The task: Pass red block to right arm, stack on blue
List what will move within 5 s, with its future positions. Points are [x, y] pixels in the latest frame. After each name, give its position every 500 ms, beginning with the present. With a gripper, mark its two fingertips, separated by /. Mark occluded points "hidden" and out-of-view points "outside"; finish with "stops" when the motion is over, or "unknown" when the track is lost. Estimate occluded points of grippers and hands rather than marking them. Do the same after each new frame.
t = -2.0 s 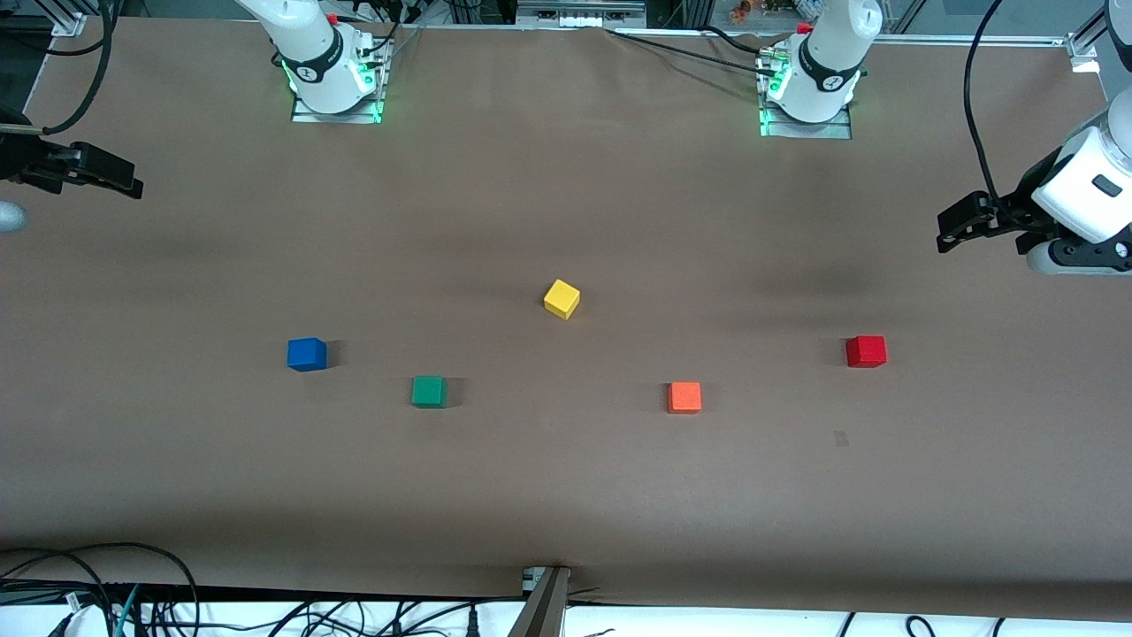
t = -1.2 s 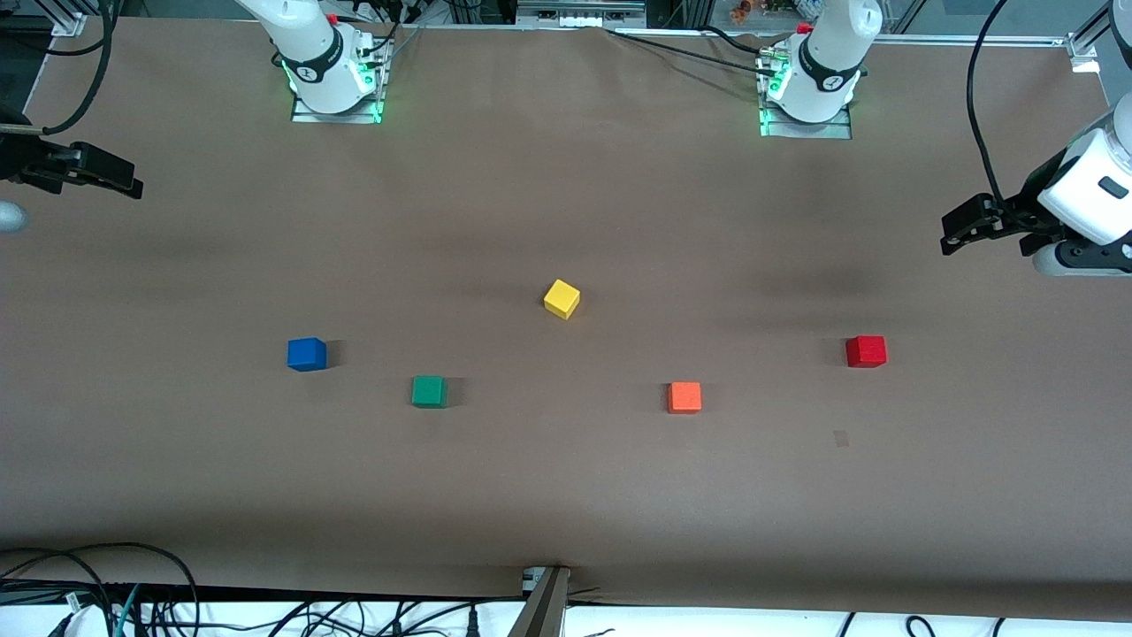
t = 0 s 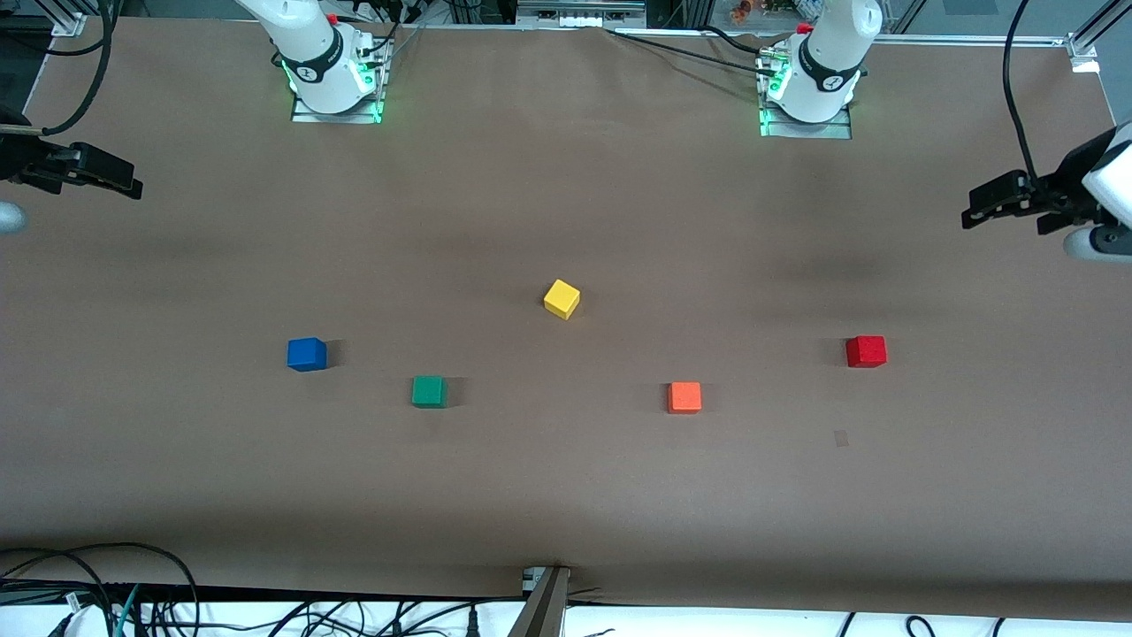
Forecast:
robot's left gripper: [965, 222]/[1035, 227] [960, 212]/[1030, 213] [983, 213]/[1052, 223] [1028, 221]/[1084, 249] [1039, 252]/[1071, 293] [1013, 273]/[1030, 319] [964, 301]/[971, 348] [954, 309]/[963, 356] [930, 319]/[939, 365] [908, 327]/[919, 372] [897, 328]/[907, 374]

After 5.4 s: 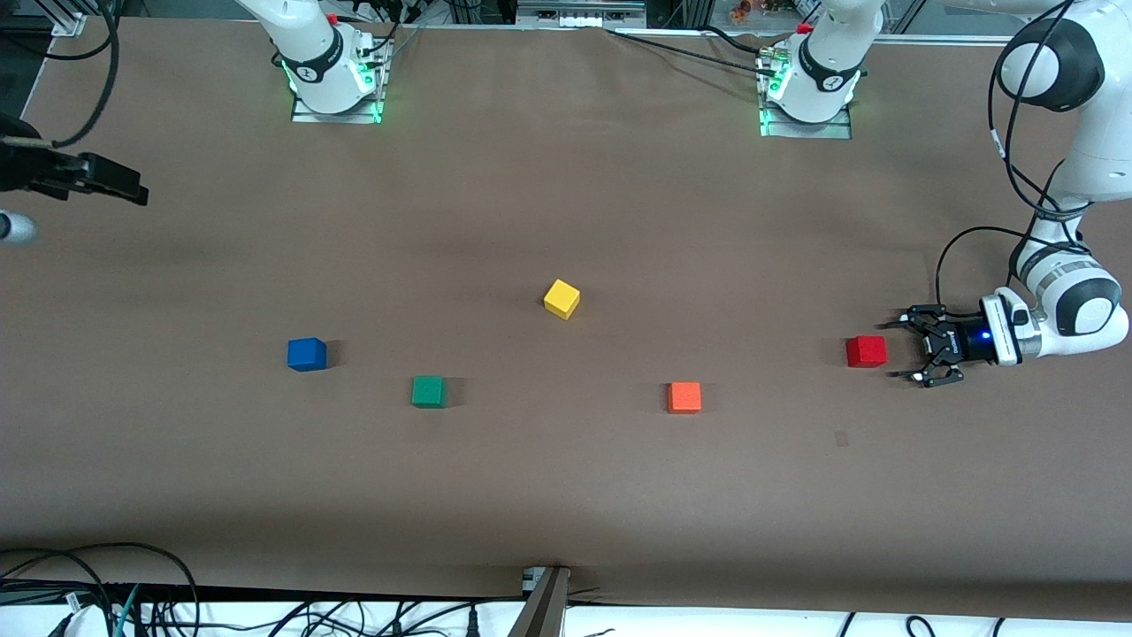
red block: [865, 352] [865, 352] [865, 352] [865, 352] [867, 357] [855, 366] [800, 376] [744, 387] [641, 396] [551, 391] [491, 369]
robot's left gripper: [886, 330]/[897, 374] [874, 332]/[884, 376] [865, 336]/[874, 381] [862, 336]/[871, 381] [858, 347]/[864, 374] [847, 356]/[853, 383] [796, 362]/[797, 392] [737, 371]/[735, 407] [634, 386]/[636, 426] [529, 369]/[533, 411] [475, 350]/[481, 392]
robot's right gripper: [72, 194]/[143, 199] [98, 212]/[166, 216] [100, 214]/[168, 218] [116, 225]/[182, 226] [130, 234]/[192, 228] [190, 255]/[241, 246] [230, 269]/[272, 258] [289, 297]/[313, 284] [325, 326]/[336, 316] [378, 353]/[391, 344] [406, 376]/[415, 371]

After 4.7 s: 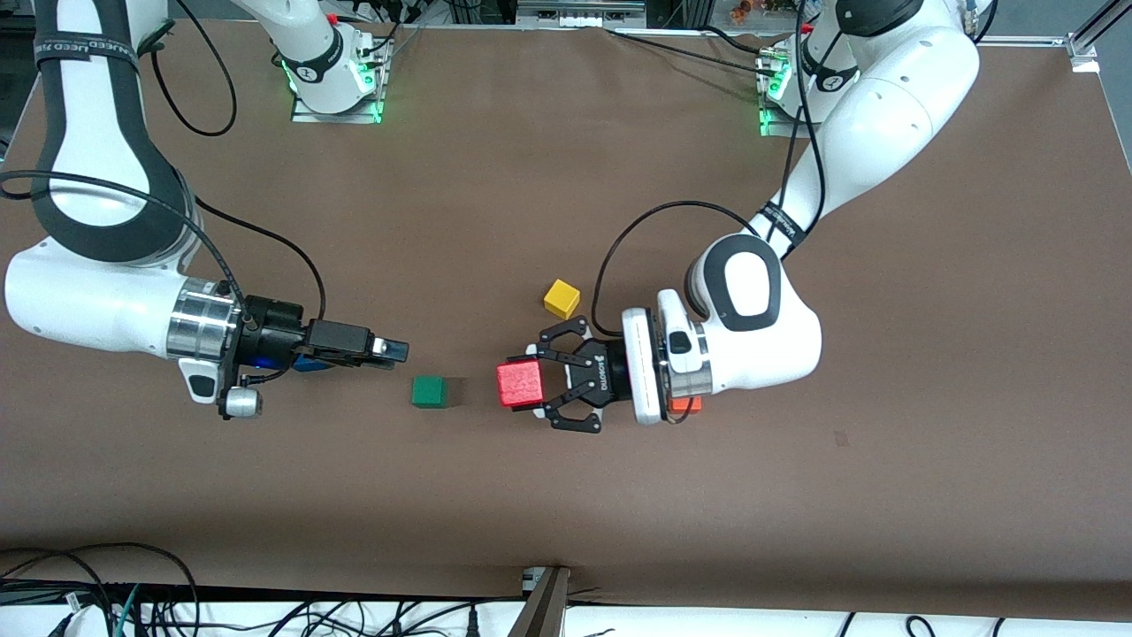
red block: [520, 384] [471, 359] [459, 358] [460, 361] [460, 361] [460, 361] [447, 366] [419, 366] [315, 349] [277, 335] [274, 333]
robot's left gripper: [507, 364]/[513, 406] [455, 338]/[461, 379] [446, 343]/[455, 385] [446, 342]/[454, 384] [445, 342]/[454, 385] [446, 341]/[455, 386] [451, 328]/[467, 399] [473, 344]/[492, 418] [543, 356]/[562, 430] [621, 355]/[644, 420] [686, 375]/[715, 433]
robot's right gripper: [394, 361]/[406, 353] [418, 382]/[428, 379] [428, 384]/[439, 382] [444, 376]/[457, 372] [449, 376]/[457, 373] [449, 376]/[457, 373] [439, 380]/[446, 378] [400, 385]/[419, 379] [302, 370]/[326, 354] [253, 349]/[280, 335] [256, 348]/[284, 337]

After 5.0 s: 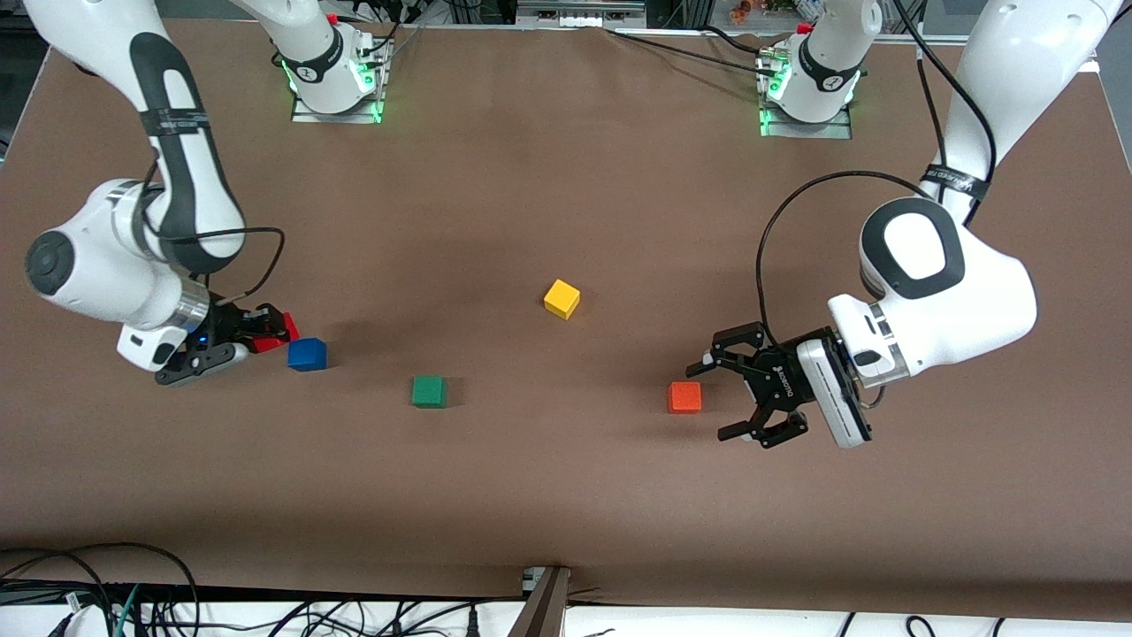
red block: [274, 333] [285, 333] [284, 334] [281, 339] [286, 341] [289, 342] stops
robot's left gripper: [687, 375]/[716, 433] [733, 345]/[772, 397] [838, 307]/[885, 358] [934, 289]/[994, 337] [977, 285]/[1047, 327] [967, 285]/[1043, 296] [967, 259]/[1044, 265] [939, 231]/[1019, 229] [955, 250]/[1029, 239] [941, 247]/[1014, 237] [930, 248]/[1003, 239]
robot's right gripper: [257, 347]/[285, 337] [268, 346]/[297, 338] [266, 345]/[296, 337] [264, 352]/[294, 343] [272, 352]/[303, 344] [270, 355]/[301, 347] [276, 358]/[307, 350] [276, 359]/[307, 350] [259, 359]/[307, 346] [251, 356]/[302, 341] [209, 340]/[262, 322]

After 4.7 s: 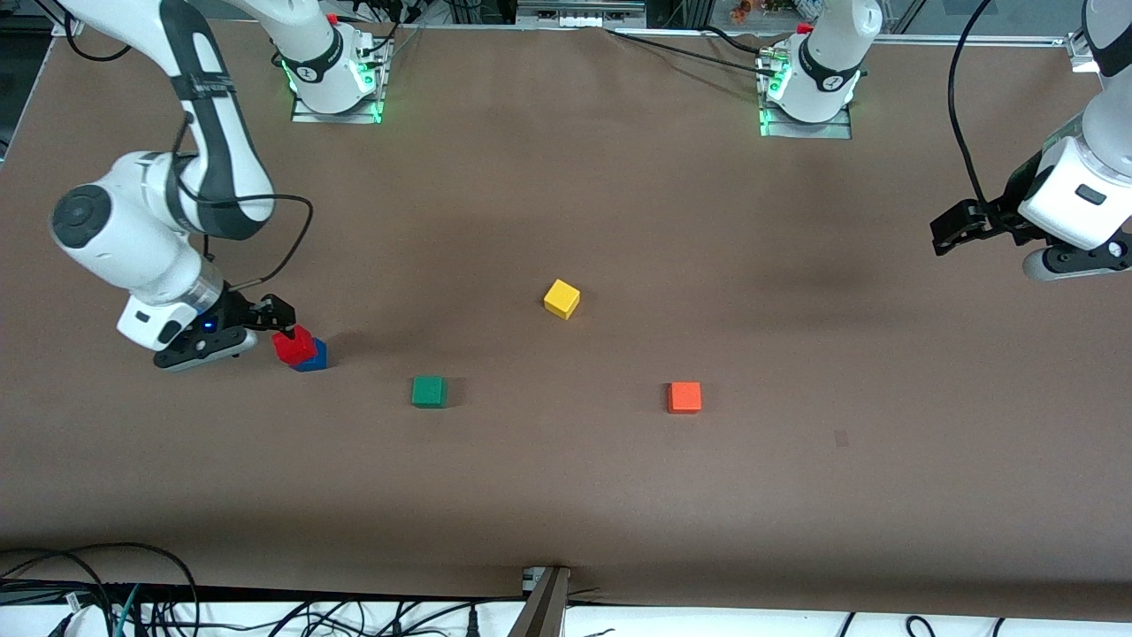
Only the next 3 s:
robot's right gripper: [237, 351]/[288, 335] [185, 327]/[241, 309] [135, 276]/[199, 266] [103, 238]/[173, 229] [52, 170]/[128, 163] [70, 175]/[144, 170] [66, 181]/[141, 177]

